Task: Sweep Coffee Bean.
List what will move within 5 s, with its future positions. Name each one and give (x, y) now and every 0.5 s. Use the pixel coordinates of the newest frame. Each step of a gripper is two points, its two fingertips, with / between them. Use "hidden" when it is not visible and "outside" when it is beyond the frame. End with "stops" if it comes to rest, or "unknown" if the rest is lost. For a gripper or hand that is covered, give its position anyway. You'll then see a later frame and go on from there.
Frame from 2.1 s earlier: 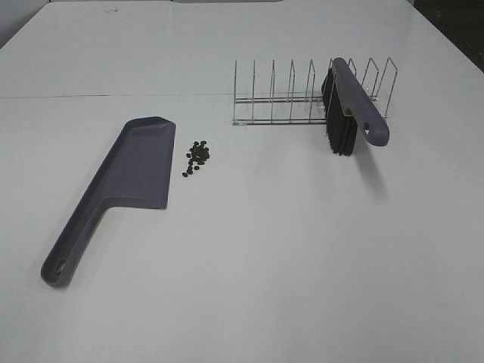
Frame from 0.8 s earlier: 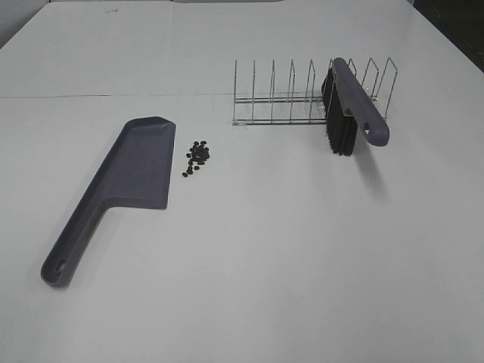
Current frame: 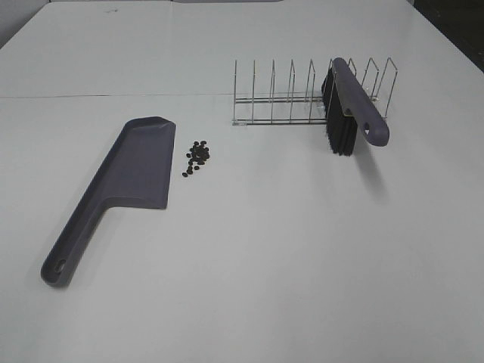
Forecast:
left gripper: outside outside outside outside outside outside outside (20, 177)/(80, 173) (39, 199)/(86, 196) (57, 221)/(92, 220) (68, 233)/(94, 233)

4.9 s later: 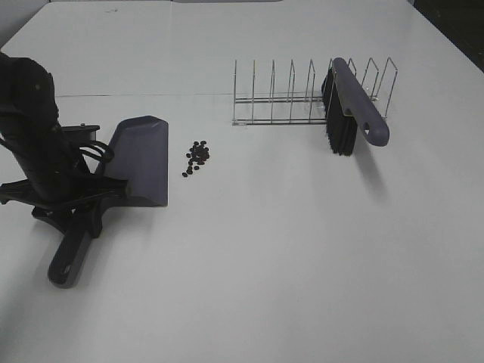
gray-purple dustpan: (116, 186) (110, 170) (107, 167) (109, 164) (109, 164) (109, 164) (110, 164) (110, 164) (111, 162) (111, 162) (109, 169)
gray-purple brush with black bristles: (351, 108) (351, 108) (351, 108) (351, 108) (351, 108) (351, 108) (351, 108) (352, 108) (356, 106) (359, 76) (351, 29)
left gripper: (70, 237)/(96, 237) (60, 221)/(87, 222) (56, 218)/(83, 220) (57, 216)/(85, 217) (57, 216)/(85, 217) (58, 215)/(85, 217) (59, 215)/(86, 216) (59, 215)/(87, 216) (60, 214)/(88, 214) (60, 213)/(88, 214) (58, 219)/(86, 221)
right gripper: outside outside outside outside outside outside (336, 78)/(371, 75) (337, 88)/(367, 86) (342, 98)/(361, 95) (342, 67)/(364, 64) (327, 18)/(354, 13)

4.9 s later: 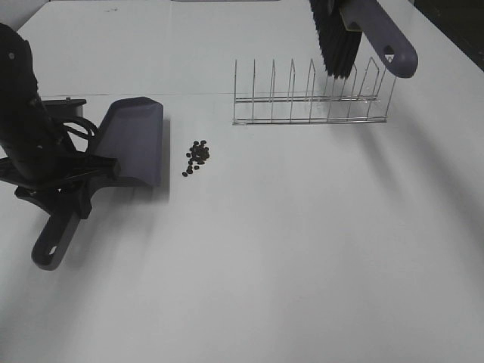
gray-purple dustpan: (108, 168) (116, 178) (124, 188) (131, 197) stops
gray-purple brush with black bristles: (355, 23) (320, 73) (285, 124) (250, 161) (216, 140) (234, 85) (352, 36) (396, 92) (379, 113) (370, 117) (364, 111)
pile of dark coffee beans: (197, 156) (197, 156) (197, 156) (189, 159) (152, 173) (132, 180) stops
left gripper: (57, 217)/(85, 219) (66, 228)/(93, 230) (75, 239)/(101, 241) (82, 248)/(108, 250) stops
right gripper: (332, 11)/(358, 6) (298, 66)/(322, 60) (264, 121)/(285, 113) (229, 161)/(248, 151) (188, 139)/(210, 129) (171, 101)/(195, 90) outside (371, 89)/(398, 83) (359, 109)/(383, 104) (352, 110)/(374, 106) (347, 102)/(368, 99)

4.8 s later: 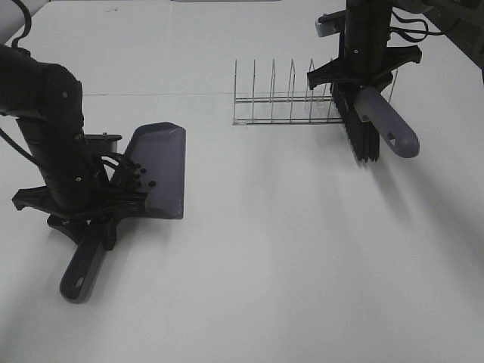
gray-purple dustpan: (131, 197) (131, 197) (131, 197) (134, 194) (147, 192) (163, 191) (168, 191) stops
gray-purple brush with black bristles: (367, 112) (360, 109) (354, 107) stops
pile of dark coffee beans: (132, 180) (132, 180) (132, 180) (133, 178) (145, 178) (159, 178) (163, 178) stops
left gripper: (82, 248)/(109, 250) (82, 248)/(109, 250) (82, 248)/(109, 250) (85, 246)/(112, 248) (99, 243)/(129, 244) (117, 241)/(150, 241) (113, 197)/(157, 199) (64, 98)/(123, 106) outside outside outside
right gripper: (349, 103)/(371, 100) (344, 100)/(365, 97) (330, 88)/(373, 84) (340, 47)/(394, 41) (349, 39)/(410, 32) (357, 41)/(424, 32) (395, 60)/(456, 53) (466, 135)/(482, 130) outside outside outside

